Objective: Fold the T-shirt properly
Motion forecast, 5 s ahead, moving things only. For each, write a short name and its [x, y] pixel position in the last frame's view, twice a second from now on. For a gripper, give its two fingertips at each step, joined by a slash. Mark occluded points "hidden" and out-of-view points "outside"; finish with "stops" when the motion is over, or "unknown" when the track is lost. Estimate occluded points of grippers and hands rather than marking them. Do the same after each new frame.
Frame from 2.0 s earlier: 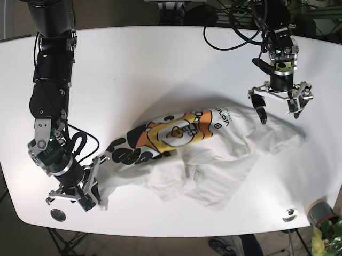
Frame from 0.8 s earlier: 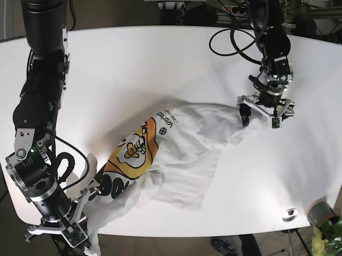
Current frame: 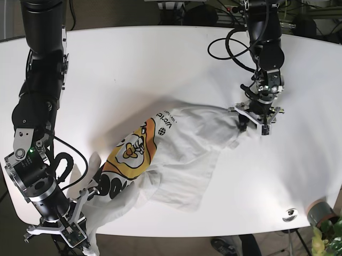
white printed T-shirt: [161, 163] [157, 164] [155, 189] [165, 221] [185, 227] [180, 178] [188, 149] [185, 129] [183, 119] [183, 115] [184, 114]
robot's left gripper: [256, 130]/[243, 130] [254, 132]/[253, 132] [287, 170]/[287, 170] [318, 233]/[317, 233] outside [336, 188]/[336, 189] [326, 138]/[326, 139] [320, 103]/[319, 103] [316, 89]/[315, 89] [312, 90]/[311, 90] [312, 90]/[311, 90]
robot's right gripper: [84, 246]/[81, 248] [65, 238]/[63, 239] outside outside outside [47, 208]/[45, 208] [51, 150]/[49, 150] [55, 116]/[53, 116] [63, 92]/[60, 92] [73, 91]/[50, 91] [105, 134]/[81, 142]

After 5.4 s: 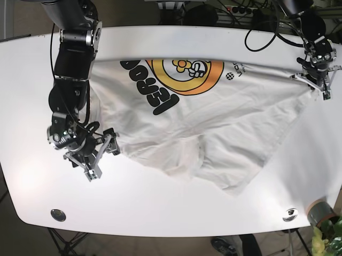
white printed T-shirt: [185, 114] [185, 114] [185, 114] [186, 115] [188, 116] [182, 116] [176, 116] [170, 119] [162, 143] [153, 194] [161, 216]
robot's left gripper: [315, 89]/[314, 89] [315, 87]/[314, 87] [315, 87]/[314, 87] [315, 88]/[315, 88] [320, 98]/[319, 98] [308, 115]/[308, 115] [282, 127]/[282, 127] [267, 181]/[267, 181] [268, 220]/[268, 220] outside outside
robot's right gripper: [116, 153]/[94, 160] [133, 154]/[114, 158] [142, 152]/[126, 154] [132, 155]/[129, 155] [118, 155]/[116, 155] [84, 140]/[82, 140] [67, 107]/[65, 107] [68, 136]/[66, 136] [65, 179]/[64, 179] [66, 244]/[64, 244] outside

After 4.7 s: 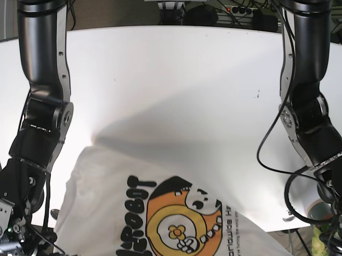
white printed T-shirt: [150, 219] [168, 214] [173, 193] [165, 157] [169, 141] [174, 130] [178, 122] stops
robot's left gripper: outside outside [314, 212]/[313, 212] [290, 145]/[290, 145] [296, 98]/[296, 98] [303, 70]/[303, 70] [305, 71]/[296, 72] [320, 90]/[298, 89] [330, 115]/[308, 116] [327, 127]/[305, 128] [328, 126]/[305, 127]
robot's right gripper: outside outside [39, 199]/[37, 200] [48, 134]/[46, 133] [61, 94]/[60, 94] [69, 75]/[67, 74] [72, 72]/[62, 71] [80, 86]/[55, 84] [82, 129]/[58, 126] [87, 166]/[66, 163] [87, 159]/[68, 155]

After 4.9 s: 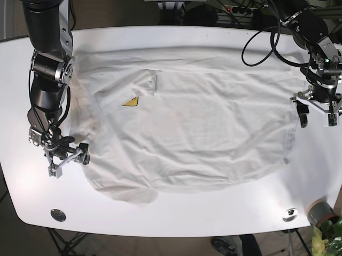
white printed T-shirt: [178, 121] [178, 121] [178, 121] [178, 121] [179, 120] [180, 120] [182, 119] [188, 120] [189, 156] [192, 225] [189, 228]
robot's left gripper: [328, 126]/[305, 127] [328, 126]/[306, 127] [324, 130]/[302, 131] [308, 152]/[286, 153] [292, 158]/[271, 161] [288, 156]/[266, 159] [279, 153]/[278, 153] [292, 160]/[290, 160] [300, 203]/[298, 203] outside outside
robot's right gripper: [87, 164]/[68, 159] [98, 158]/[79, 155] [93, 158]/[90, 157] [92, 157]/[91, 157] [93, 158]/[91, 157] [93, 157]/[91, 157] [95, 157]/[94, 156] [92, 164]/[90, 164] [73, 205]/[72, 205] outside outside

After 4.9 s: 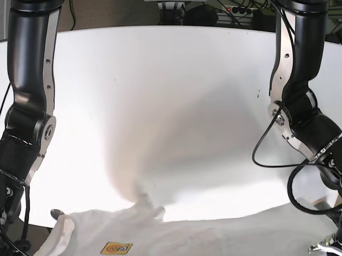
white printed T-shirt: [192, 239] [177, 184] [180, 148] [187, 138] [186, 129] [184, 120] [183, 111] [183, 110] [183, 109] [184, 108] [185, 99]
robot's left gripper: outside [307, 204]/[305, 204] [304, 150]/[302, 150] [308, 122]/[307, 122] [306, 104]/[303, 104] [325, 87]/[304, 87] [323, 97]/[300, 91] [318, 99]/[294, 90] [309, 91]/[288, 85] [304, 74]/[290, 71] [310, 62]/[295, 59]
robot's right gripper: outside [46, 205]/[44, 205] [57, 151]/[55, 151] [71, 114]/[69, 114] [74, 90]/[72, 91] [81, 70]/[60, 73] [82, 70]/[56, 72] [86, 75]/[61, 78] [78, 70]/[69, 70] [87, 63]/[80, 63] [85, 51]/[77, 52]

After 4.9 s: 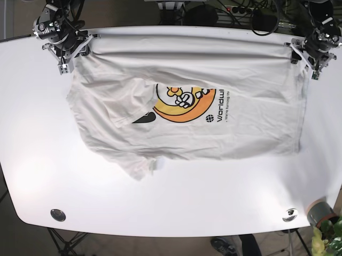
robot's left gripper: [307, 65]/[294, 62] [317, 64]/[301, 61] [334, 93]/[311, 88] [318, 125]/[295, 118] [304, 154]/[281, 152] [308, 151]/[286, 153] [308, 155]/[287, 158] [302, 161]/[283, 165] [303, 155]/[284, 160] [306, 151]/[287, 155] [297, 150]/[292, 151]
robot's right gripper: [85, 53]/[77, 54] [85, 51]/[77, 53] [82, 77]/[61, 81] [84, 116]/[63, 121] [86, 156]/[66, 159] [110, 157]/[92, 158] [123, 148]/[105, 149] [115, 146]/[113, 147] [115, 146]/[113, 147] [115, 146]/[113, 146] [114, 149]/[112, 149]

